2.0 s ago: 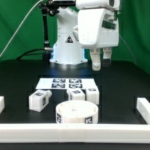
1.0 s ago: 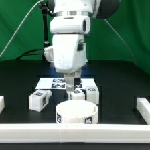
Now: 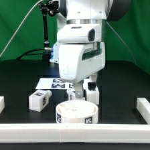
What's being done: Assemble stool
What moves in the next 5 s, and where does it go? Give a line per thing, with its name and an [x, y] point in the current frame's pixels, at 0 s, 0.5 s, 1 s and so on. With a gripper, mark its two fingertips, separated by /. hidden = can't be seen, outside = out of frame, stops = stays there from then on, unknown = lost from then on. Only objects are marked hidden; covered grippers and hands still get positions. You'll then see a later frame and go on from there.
round white stool seat: [77, 114] [77, 114] [77, 114] [77, 114] [77, 115] [77, 116] [76, 118] stops
gripper: [81, 97]/[91, 90] [81, 109]/[91, 101] [80, 110]/[90, 102] [88, 105]/[98, 98] [87, 109]/[97, 101] [88, 109]/[95, 104] [91, 106]/[91, 106] [88, 106]/[90, 105] [83, 109]/[94, 103] [81, 112]/[92, 105] [78, 117]/[90, 109]

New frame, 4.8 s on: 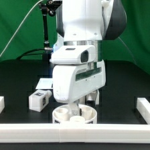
round white stool seat: [75, 118] [76, 118] [80, 117] [101, 117] [122, 119] [127, 119] stops
gripper: [78, 116]/[90, 108] [80, 115]/[88, 110] [81, 114]/[87, 111] [100, 114]/[104, 110] [125, 116]/[128, 111] [129, 115]/[131, 111] [127, 118]/[132, 109] [124, 100]/[131, 93] [97, 93]/[107, 88] [94, 96]/[109, 91] [89, 95]/[112, 92]

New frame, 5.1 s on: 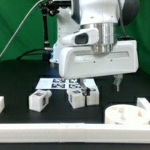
white stool leg: [76, 97] [76, 97] [76, 97] [76, 97] [76, 97] [76, 97] [76, 97] [76, 97] [76, 97] [75, 97] [71, 95]
gripper: [89, 95]/[113, 92] [83, 96]/[108, 94] [82, 95]/[106, 93] [83, 88]/[107, 87] [86, 88]/[110, 86] [88, 91]/[111, 89] [88, 93]/[112, 91] [88, 93]/[111, 91] [89, 92]/[113, 90] [88, 100]/[112, 98] [83, 101]/[106, 99]

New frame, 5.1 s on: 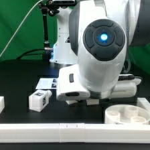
white stool leg: [92, 95] [92, 95] [92, 95] [93, 95] [96, 94] [98, 89] [99, 86] [102, 85] [109, 81] [116, 82] [117, 81]
white stool leg: [70, 94] [68, 94] [67, 93] stops
gripper: [83, 101]/[106, 100] [81, 101]/[104, 99] [80, 98]/[102, 98] [87, 99]/[98, 99] [91, 97]/[103, 97] [91, 94]/[103, 93] [92, 90]/[105, 89] [94, 90]/[107, 89] [106, 81]/[121, 80] [110, 77]/[125, 75] [111, 78]/[126, 77]

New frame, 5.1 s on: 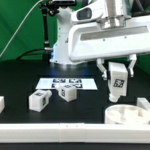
round white stool seat: [128, 119] [128, 119] [128, 119] [128, 119] [128, 119] [128, 119] [128, 118] [128, 119] [127, 118] [126, 118] [125, 118]
white stool leg: [118, 81] [141, 86] [138, 90] [144, 98] [145, 98] [144, 99] [144, 99] [143, 100] [141, 102] [141, 102] [139, 102]
gripper: [111, 79]/[126, 77] [135, 83]/outside [132, 88]/[147, 85] [140, 96]/outside [141, 95]/outside [140, 96]/outside [140, 96]/outside [139, 98]/outside [136, 100]/outside [136, 100]/outside [133, 99]/[148, 97]

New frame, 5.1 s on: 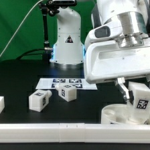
round white stool seat: [125, 118] [120, 118] [119, 118] [117, 118] [116, 117] [117, 118] [119, 118] stops
white stool leg: [139, 102] [134, 102] [132, 102] [129, 102] [127, 102] [127, 102] stops
gripper: [133, 99]/[148, 97] [127, 99]/[143, 97] [125, 99]/[141, 97] [122, 99]/[138, 97] [120, 100]/[136, 98] [115, 100]/[144, 96] [115, 89]/[148, 84] [115, 91]/[147, 86] [109, 90]/[141, 85] [116, 86]/[147, 79] [116, 86]/[141, 80]

